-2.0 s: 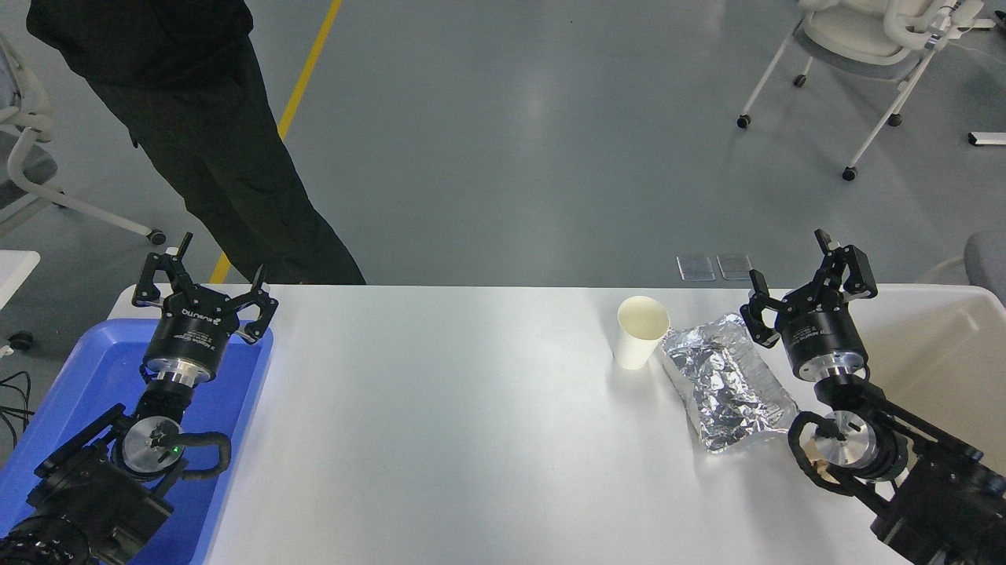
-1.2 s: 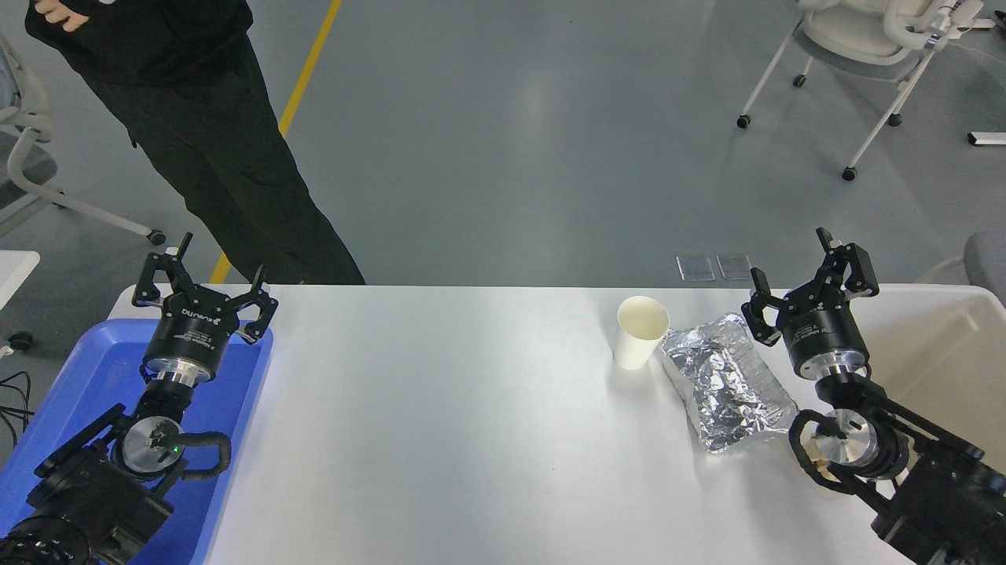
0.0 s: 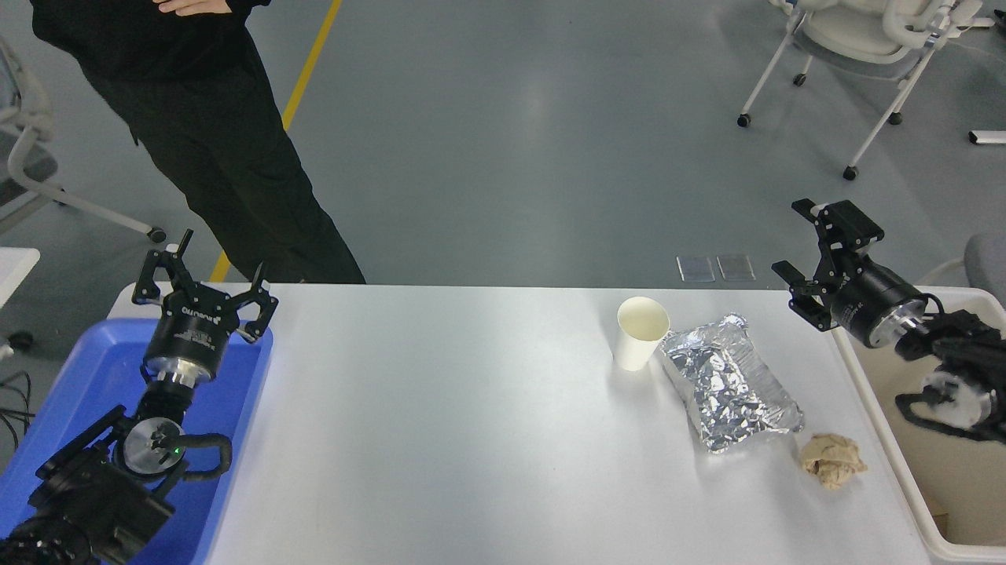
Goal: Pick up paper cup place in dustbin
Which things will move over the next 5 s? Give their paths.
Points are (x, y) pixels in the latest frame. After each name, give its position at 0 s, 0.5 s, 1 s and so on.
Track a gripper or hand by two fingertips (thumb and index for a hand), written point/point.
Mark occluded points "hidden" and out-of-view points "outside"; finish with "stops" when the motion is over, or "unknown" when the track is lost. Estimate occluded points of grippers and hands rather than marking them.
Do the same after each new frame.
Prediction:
robot's right gripper: (792, 209)/(774, 264) (756, 227)/(791, 267) (683, 273)/(747, 288) (697, 263)/(777, 272) (722, 264)/(811, 266) (743, 265)/(836, 265) (725, 266)/(814, 268) (681, 284)/(753, 286) (654, 307)/(717, 313) (640, 316)/(698, 328) (639, 322)/(691, 337)

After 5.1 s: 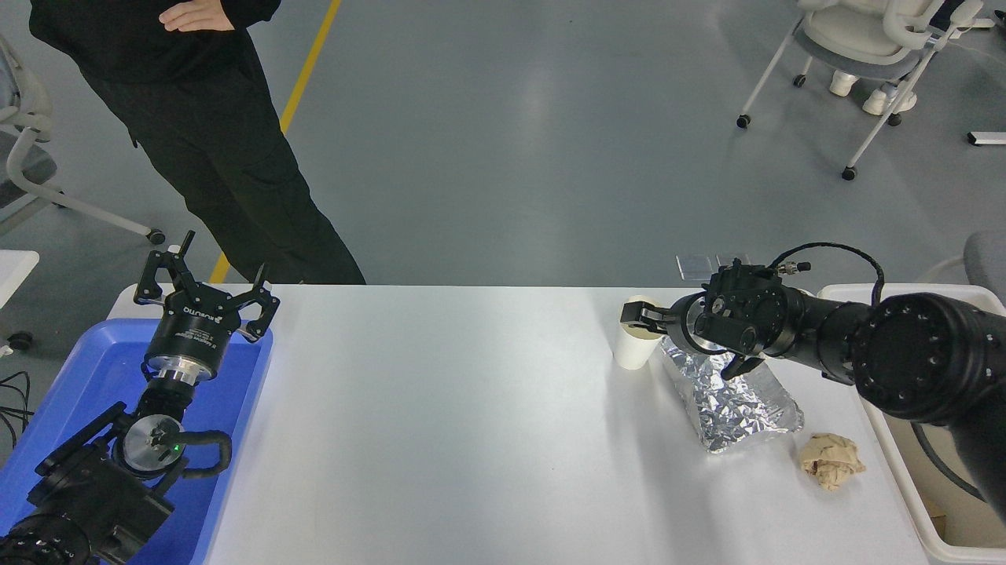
white paper cup: (640, 333) (638, 333) (631, 334) (637, 341) (649, 347) (662, 338) (680, 302) (696, 248) (793, 230) (950, 291) (996, 362)
person's hand: (193, 0)/(159, 17) (192, 0)/(159, 19) (169, 0)/(163, 23) (159, 2)/(160, 28) (159, 3)/(162, 29) (161, 3)/(164, 29) (160, 4)/(163, 30) (157, 8)/(162, 31) (156, 9)/(160, 33) (151, 13)/(155, 37) (146, 14)/(151, 38)
robot's right gripper: (641, 324)/(687, 337) (649, 330)/(669, 336) (656, 336)/(656, 336) (657, 340)/(657, 340) (686, 349)/(686, 349) (696, 339)/(696, 339) (730, 276)/(730, 276) (740, 246)/(740, 246) (845, 238)/(845, 238) outside outside

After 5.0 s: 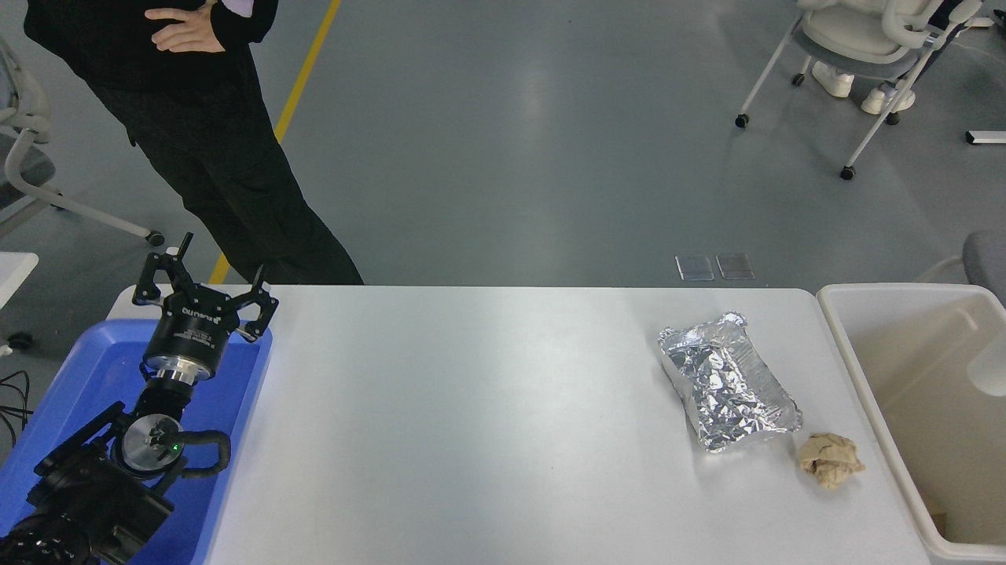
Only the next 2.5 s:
white paper cup: (997, 364) (992, 394) (987, 403) (954, 450) hidden hidden
robot's right gripper: outside outside outside outside (995, 365)/outside (912, 313)/(994, 347)

